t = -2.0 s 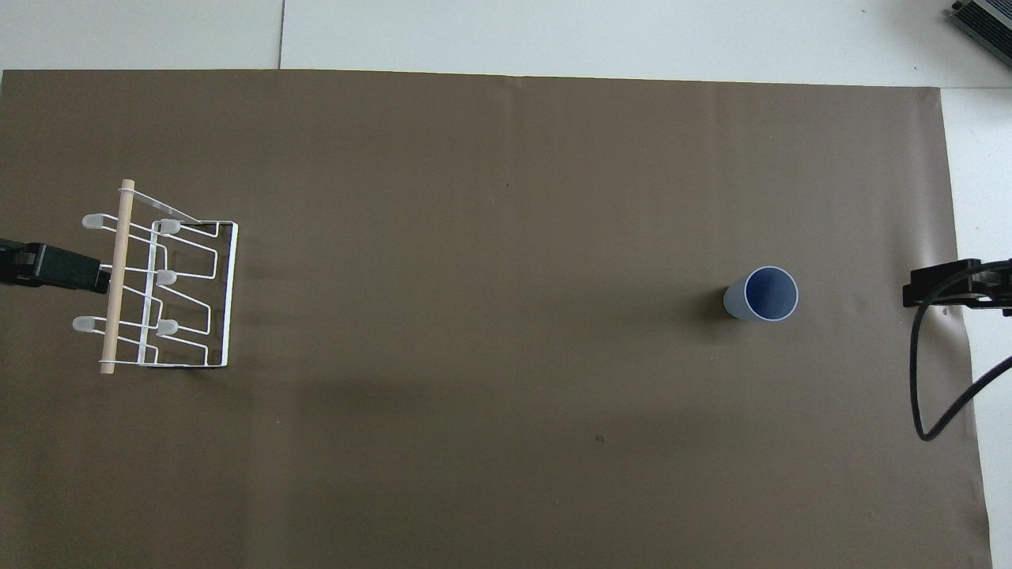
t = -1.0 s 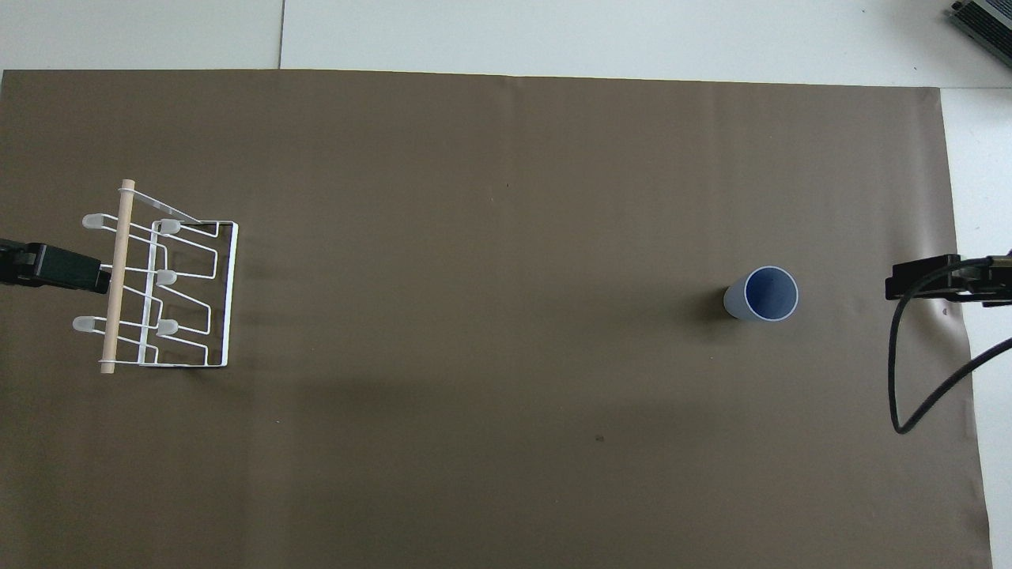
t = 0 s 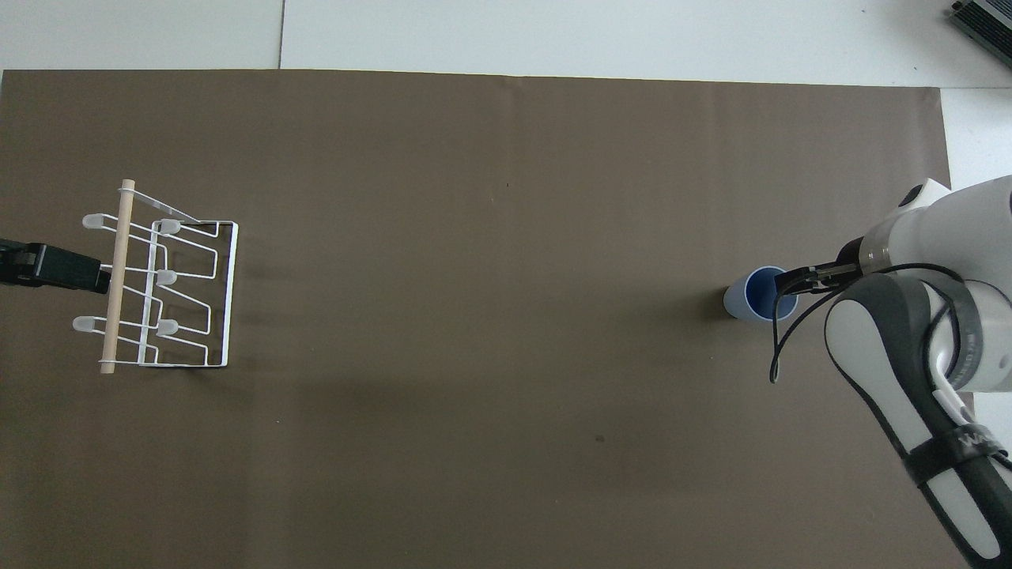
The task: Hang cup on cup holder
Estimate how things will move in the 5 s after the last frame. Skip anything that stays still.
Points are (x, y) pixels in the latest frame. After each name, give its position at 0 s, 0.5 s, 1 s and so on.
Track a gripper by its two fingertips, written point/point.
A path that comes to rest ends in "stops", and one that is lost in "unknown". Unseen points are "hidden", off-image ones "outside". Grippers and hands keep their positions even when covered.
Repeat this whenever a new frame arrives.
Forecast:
blue plastic cup: (762, 294) (762, 294) (762, 294) (765, 286) (748, 270) (681, 259) (585, 259) (509, 268) (468, 289) (461, 296) (460, 299)
robot's left gripper: (100, 282)/(16, 275) (100, 282)/(16, 275) (100, 282)/(16, 275) (100, 282)/(16, 275) (100, 282)/(16, 275) (99, 282)/(15, 275) (130, 255)/(52, 277) (256, 202)/(200, 272) (375, 171)/(362, 270) (424, 227)/(422, 322) (432, 262)/(436, 354)
robot's right gripper: (854, 282)/(792, 289) (841, 288)/(781, 296) (816, 294)/(784, 298) (796, 290)/(793, 290) (784, 269)/(781, 269) (718, 258)/(715, 258) (614, 264)/(612, 264) (539, 278)/(538, 277) (497, 302)/(496, 301) (491, 309)/(490, 308) (491, 310)/(490, 309)

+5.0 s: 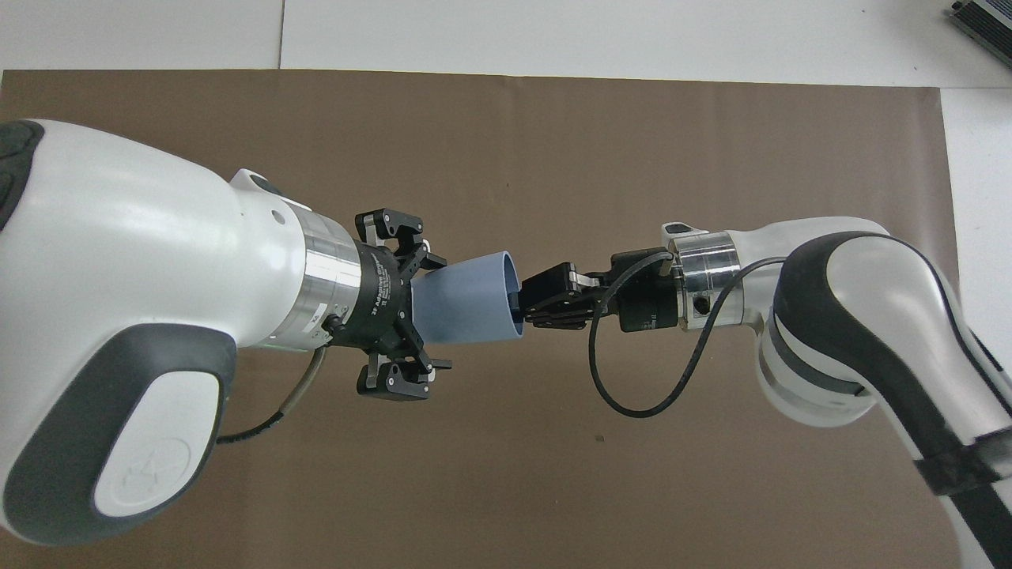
blue plastic cup: (460, 299) (460, 302) (460, 302) (452, 295) (390, 276) (320, 254) (239, 232) (162, 211) (133, 195) (124, 189) (123, 189)
robot's left gripper: (435, 266)/(439, 358) (439, 270)/(444, 342) (439, 269)/(444, 341) (431, 265)/(437, 337) (360, 245)/(369, 312) (287, 228)/(296, 291) (219, 202)/(217, 263) (175, 175)/(161, 232) (152, 170)/(129, 223) (148, 169)/(122, 219) (147, 174)/(116, 221)
robot's right gripper: (491, 311)/(490, 309) (491, 314)/(490, 312) (491, 313)/(489, 311) (498, 315)/(489, 304) (550, 314)/(525, 298) (651, 307)/(598, 308) (744, 284)/(676, 292) (787, 268)/(710, 268) (898, 267)/(813, 253) (971, 278)/(884, 262) (964, 286)/(877, 272)

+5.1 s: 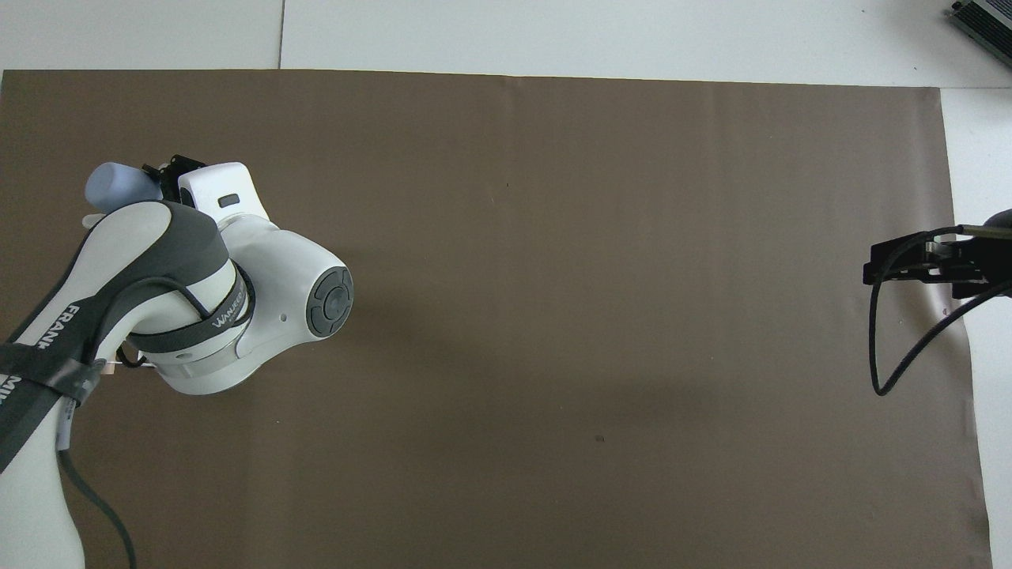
blue plastic cup: (123, 190) (108, 204) (117, 215) (140, 238) hidden hidden hidden (183, 259) stops
robot's left gripper: (147, 174)/(116, 221) (129, 185)/(100, 234) (139, 195)/(108, 243) (159, 220)/(129, 265) (161, 203)/(121, 260) (164, 197)/(107, 249) (222, 204)/(156, 247) (184, 204)/(93, 216) (169, 222)/(78, 223) (83, 230)/outside (75, 265)/outside

